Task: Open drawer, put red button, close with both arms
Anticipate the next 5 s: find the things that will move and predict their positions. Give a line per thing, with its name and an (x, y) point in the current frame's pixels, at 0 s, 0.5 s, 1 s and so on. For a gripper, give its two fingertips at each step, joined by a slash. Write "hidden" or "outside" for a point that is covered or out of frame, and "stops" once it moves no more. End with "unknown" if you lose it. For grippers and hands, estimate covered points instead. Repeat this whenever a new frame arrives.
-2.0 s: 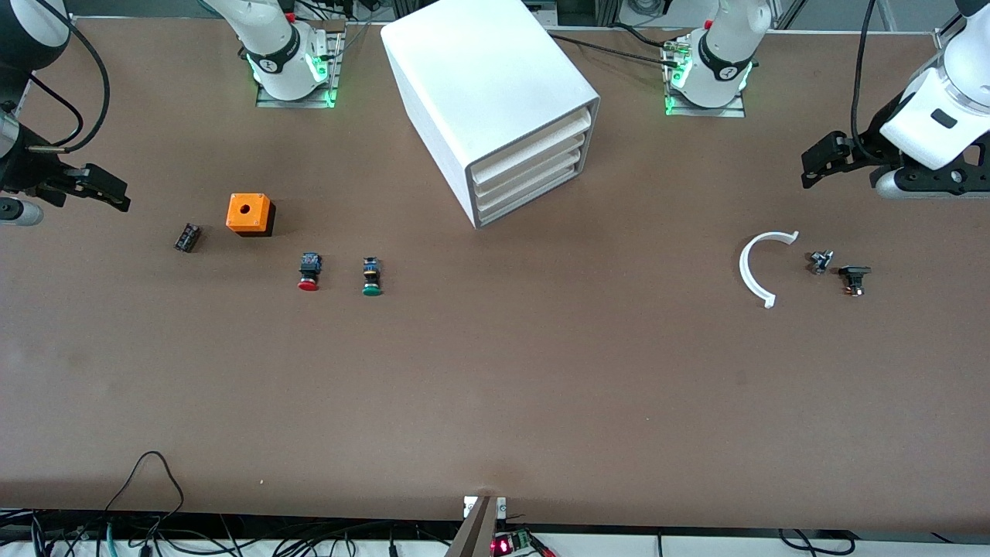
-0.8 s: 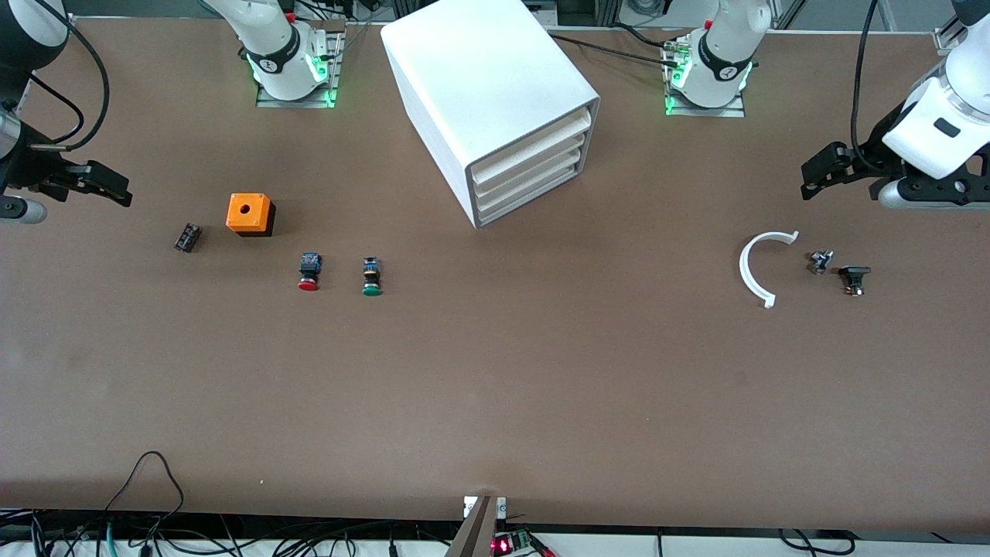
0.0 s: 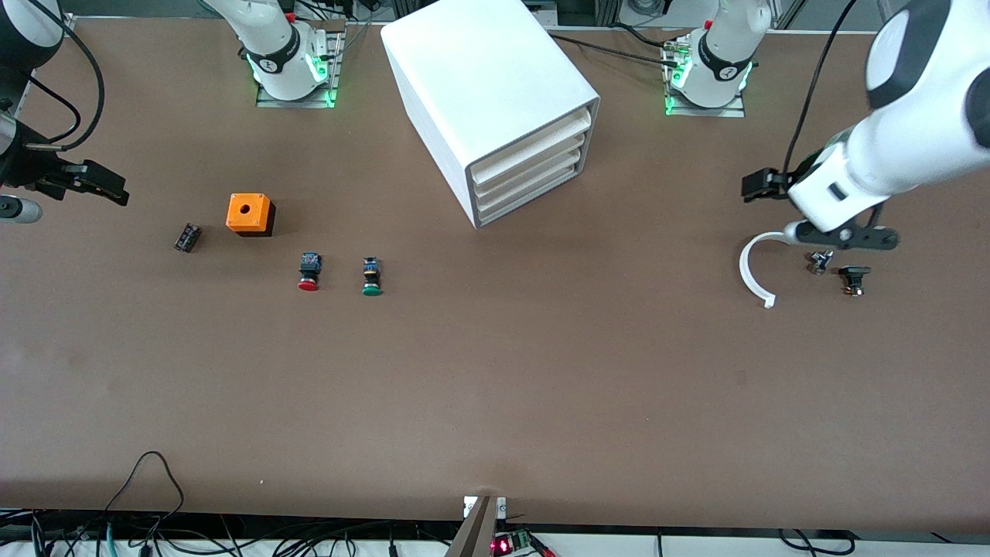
white cabinet drawer: (506, 130) (506, 130) (506, 130) (506, 130) (510, 136) (548, 184) (553, 196) stops
robot's left gripper: (751, 195)/(809, 197) (645, 212)/(685, 215) (580, 183)/(606, 192) (535, 157)/(558, 165) (534, 157)/(543, 161) (582, 209)/(588, 212) (596, 229)/(612, 234) (652, 265)/(683, 275) (741, 238)/(783, 254) (806, 180)/(867, 190) (811, 189)/(877, 199)
robot's right gripper: (65, 195)/(124, 200) (65, 194)/(123, 200) (67, 191)/(125, 197) (71, 193)/(128, 198) (128, 227)/(178, 230) (183, 265)/(230, 264) (251, 286)/(294, 288) (269, 281)/(309, 286) (293, 267)/(331, 273) (297, 264)/(329, 269) (307, 267)/(323, 270)

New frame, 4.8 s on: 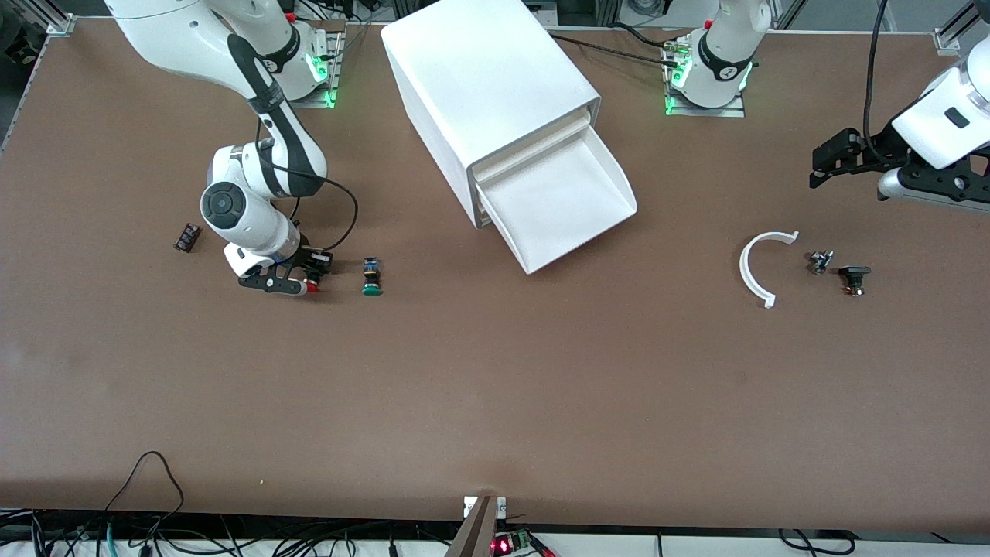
red push button: (311, 274) (308, 285) (311, 298) (370, 287) (440, 259) (508, 230) (546, 214) (553, 209) (554, 203) stops
robot's left gripper: (813, 183)/(877, 192) (805, 193)/(874, 204) (832, 197)/(900, 203) (831, 198)/(899, 205) (828, 199)/(895, 206) (821, 199)/(888, 206) (820, 199)/(886, 207) (821, 201)/(887, 209) (821, 207)/(887, 214) (782, 233)/(844, 237) (645, 269)/(690, 263)
robot's right gripper: (306, 267)/(323, 269) (309, 276)/(325, 278) (300, 294)/(320, 293) (349, 289)/(371, 279) (468, 287)/(481, 269) (526, 244)/(526, 225) (533, 234)/(529, 217) (545, 223)/(539, 207) (547, 212)/(542, 191) (547, 219)/(550, 179) (451, 253)/(478, 208)

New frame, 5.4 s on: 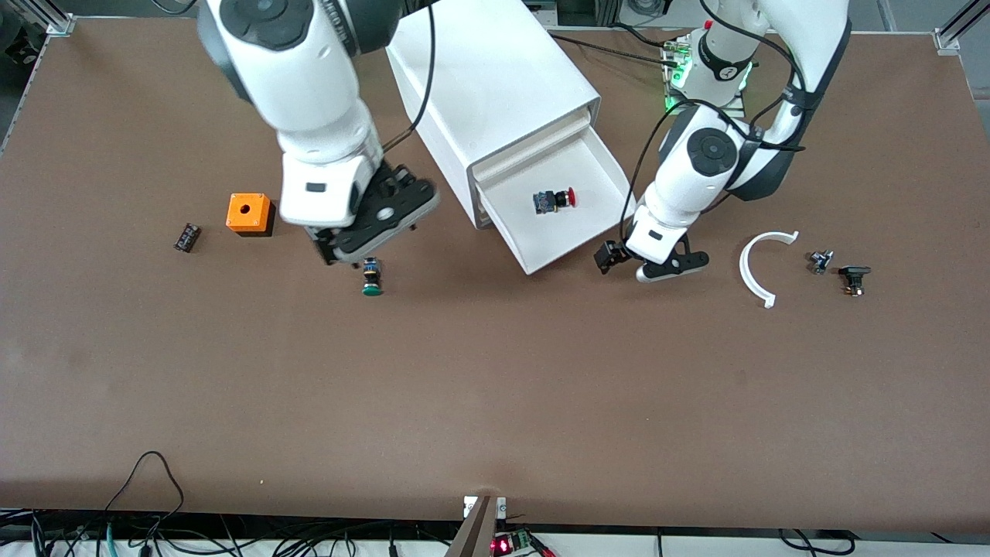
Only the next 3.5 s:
red push button: (554, 201) (540, 183) hidden hidden hidden hidden hidden hidden
white cabinet drawer: (554, 197) (535, 171) (512, 139) (506, 130) stops
robot's left gripper: (609, 267)/(648, 257) (564, 229)/(602, 220) (548, 191)/(587, 186) (543, 179)/(583, 175) (617, 246)/(660, 236) (741, 225)/(800, 223) (839, 183)/(906, 182) (832, 184)/(900, 184)
robot's right gripper: (357, 263)/(408, 228) (252, 251)/(311, 250) (121, 267)/(175, 285) (67, 263)/(121, 284) (28, 245)/(87, 259) (56, 203)/(113, 214) (65, 190)/(122, 197) (65, 191)/(123, 196)

